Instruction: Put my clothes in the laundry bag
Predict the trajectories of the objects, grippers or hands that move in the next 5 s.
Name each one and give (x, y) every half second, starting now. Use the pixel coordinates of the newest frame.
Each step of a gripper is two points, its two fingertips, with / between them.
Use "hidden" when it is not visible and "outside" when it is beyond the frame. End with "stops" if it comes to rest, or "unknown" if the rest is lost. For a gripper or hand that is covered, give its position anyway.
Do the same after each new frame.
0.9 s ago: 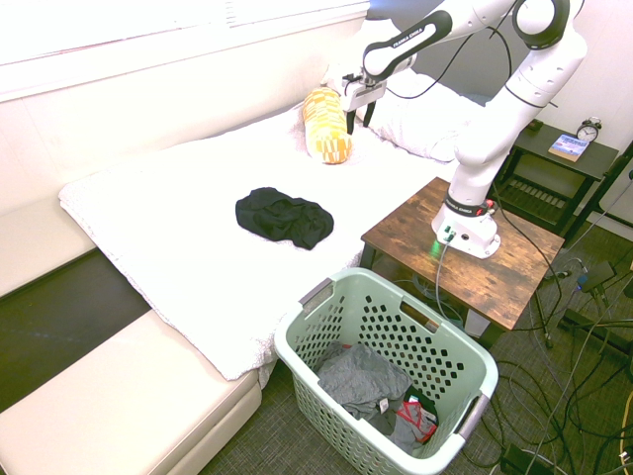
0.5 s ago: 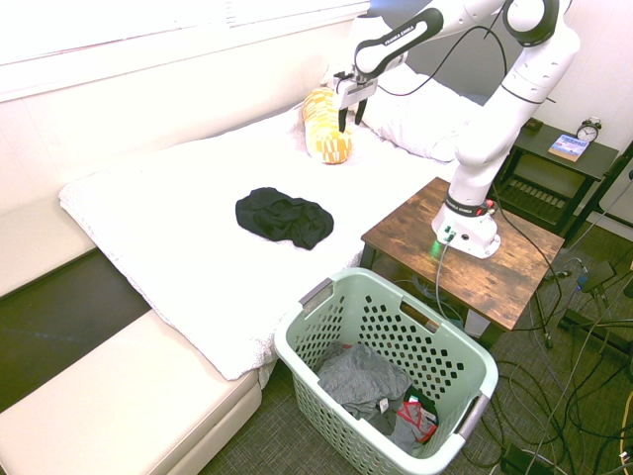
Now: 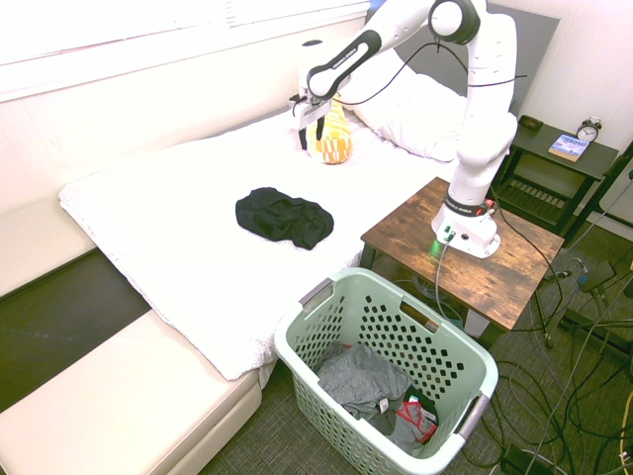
black garment: (284, 218) (284, 218) (284, 218) (284, 219) (284, 219) (283, 218) (281, 216) (270, 207) (272, 214) (308, 260) (364, 301)
robot gripper: (305, 149)/(318, 140) (290, 184)/(303, 174) (281, 207)/(294, 199) (278, 214)/(289, 206) (281, 213)/(287, 208) (282, 210)/(285, 208) (277, 200)/(280, 198) (267, 182)/(271, 180) (272, 187)/(275, 184) (308, 238)/(309, 234) (368, 283)/(367, 278)

